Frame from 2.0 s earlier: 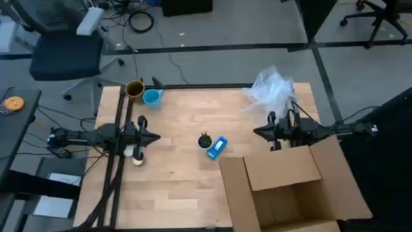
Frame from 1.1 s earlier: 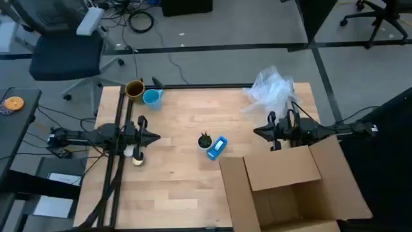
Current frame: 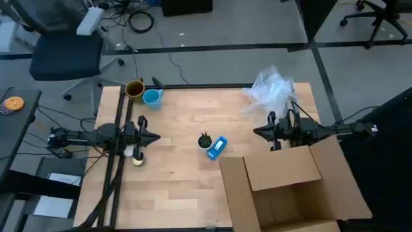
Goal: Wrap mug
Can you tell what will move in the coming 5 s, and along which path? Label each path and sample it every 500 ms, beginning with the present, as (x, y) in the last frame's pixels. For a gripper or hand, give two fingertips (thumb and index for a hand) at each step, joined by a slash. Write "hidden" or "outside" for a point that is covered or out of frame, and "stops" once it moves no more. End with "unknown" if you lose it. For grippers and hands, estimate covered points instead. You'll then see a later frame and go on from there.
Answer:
cardboard box: (294, 189) (294, 189) (294, 189) (294, 189) (294, 189) (294, 189) (294, 189) (294, 189) (291, 185) (290, 184) (263, 149)
left gripper: (161, 137)/(161, 138) (158, 133)/(158, 135) (145, 123)/(145, 125) (157, 126)/(157, 128) (173, 126)/(173, 128) (182, 138)/(182, 140) (189, 148)/(189, 150) (194, 143)/(194, 145) (195, 142)/(195, 144) (194, 142)/(194, 145) (190, 142)/(190, 145)
right gripper: (253, 130)/(253, 131) (253, 130)/(253, 131) (254, 128)/(254, 130) (267, 117)/(267, 119) (265, 115)/(265, 117) (257, 126)/(257, 130) (253, 136)/(254, 143) (260, 139)/(262, 148) (250, 146)/(252, 152) (251, 143)/(252, 146) (265, 102)/(266, 105)

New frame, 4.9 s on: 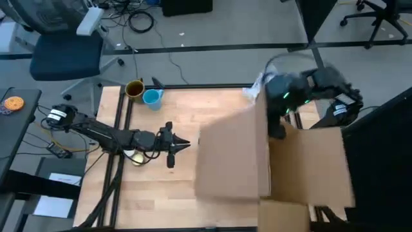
cardboard box: (273, 161) (224, 102) (233, 103) (229, 99) (216, 95) (212, 96) (212, 96) (212, 96) (212, 96) (208, 94) (207, 94)
right gripper: (267, 112)/(268, 115) (259, 61)/(260, 64) (237, 58)/(238, 60) (223, 59)/(224, 61) (214, 59)/(214, 64) (207, 41)/(203, 57) (245, 77)/(247, 95) (287, 98)/(286, 111) (265, 106)/(265, 118) (247, 113)/(246, 126) (253, 112)/(252, 122)
human hand: outside outside (274, 225)/(279, 219) (265, 221)/(270, 215) (251, 219)/(255, 212) (247, 226)/(249, 214) outside outside outside outside outside

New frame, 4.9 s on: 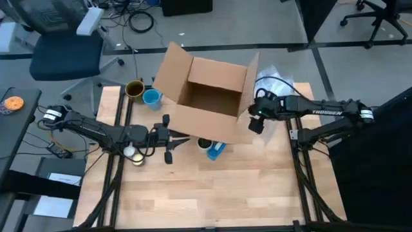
clear bubble wrap sheet: (268, 111) (268, 111) (267, 111) (270, 112) (276, 124) (276, 126) (271, 131) (258, 153) (251, 167) (248, 169) (247, 169)
left gripper: (190, 135)/(191, 139) (190, 135)/(191, 139) (189, 139)/(189, 143) (173, 177)/(171, 180) (185, 184)/(183, 187) (189, 193)/(187, 196) (190, 195)/(189, 198) (193, 188)/(193, 191) (203, 184)/(203, 189) (214, 183)/(216, 192) (216, 185)/(219, 190)
right gripper: (252, 111)/(251, 122) (258, 115)/(257, 121) (252, 117)/(252, 120) (254, 121)/(254, 123) (248, 161)/(248, 163) (249, 154)/(249, 156) (241, 150)/(242, 152) (221, 175)/(221, 178) (224, 188)/(224, 192) (245, 180)/(247, 188) (246, 183)/(247, 188)

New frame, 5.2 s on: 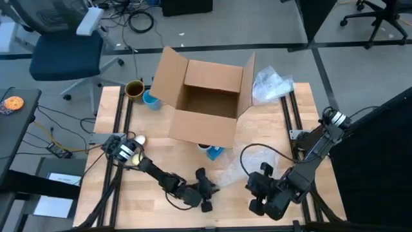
clear bubble wrap sheet: (247, 169) (241, 171) (220, 173) (200, 175) (206, 179) (216, 180) (229, 193) (235, 203) (229, 197) (231, 195) (234, 192)
left gripper: (217, 186)/(220, 189) (212, 188)/(213, 190) (204, 166)/(206, 170) (196, 144)/(200, 150) (210, 155)/(213, 159) (239, 162)/(239, 169) (254, 179)/(254, 186) (248, 195)/(244, 205) (227, 197)/(225, 211) (217, 198)/(216, 211) (208, 200)/(207, 210)
right gripper: (246, 185)/(248, 189) (246, 180)/(247, 182) (233, 191)/(234, 193) (220, 202)/(221, 204) (230, 193)/(229, 203) (257, 195)/(260, 207) (258, 183)/(259, 194) (254, 193)/(254, 203) (248, 217)/(248, 228) (249, 197)/(250, 206) (249, 177)/(253, 184)

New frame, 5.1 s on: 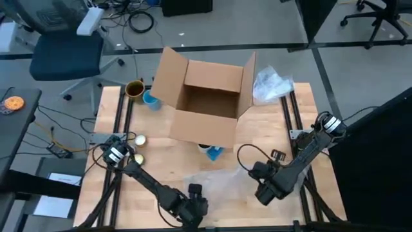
cardboard box: (204, 97) (204, 97) (204, 97) (204, 97) (204, 97) (204, 97) (204, 97) (205, 98) (207, 100) (212, 99) (219, 100)
clear bubble wrap sheet: (235, 192) (212, 190) (211, 186) (214, 186) (219, 184) stops
left gripper: (206, 200)/(205, 210) (182, 198)/(180, 206) (178, 192)/(176, 202) (198, 171)/(198, 180) (191, 158)/(193, 167) (166, 144)/(169, 156) (155, 117)/(158, 129) (159, 104)/(161, 114) (162, 99)/(164, 107) (170, 97)/(172, 106) (168, 98)/(170, 108)
right gripper: (249, 173)/(254, 179) (239, 167)/(243, 173) (235, 154)/(240, 160) (247, 170)/(248, 181) (240, 197)/(241, 204) (245, 194)/(247, 202) (252, 191)/(255, 198) (251, 192)/(254, 199) (251, 192)/(254, 199) (249, 191)/(252, 198) (248, 190)/(251, 197)

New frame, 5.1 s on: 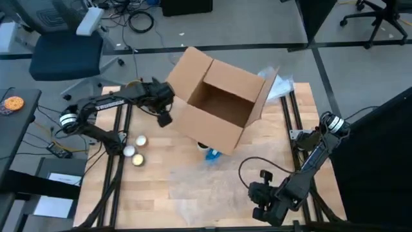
clear bubble wrap sheet: (219, 184) (219, 184) (219, 184) (219, 184) (219, 184) (219, 184) (219, 184) (219, 184) (215, 185) (208, 186) (207, 186)
blue mug: hidden (153, 99) (153, 99) hidden hidden hidden (202, 186) (211, 183) (212, 182) (198, 184) (193, 184)
left gripper: (167, 99)/(169, 108) (156, 95)/(159, 103) (159, 90)/(164, 95) (159, 95)/(164, 101) (158, 103)/(161, 107) (175, 141)/(177, 145) (192, 178)/(194, 182) (209, 189)/(210, 193) (212, 187)/(212, 190) (199, 189)/(199, 193) (194, 189)/(194, 193)

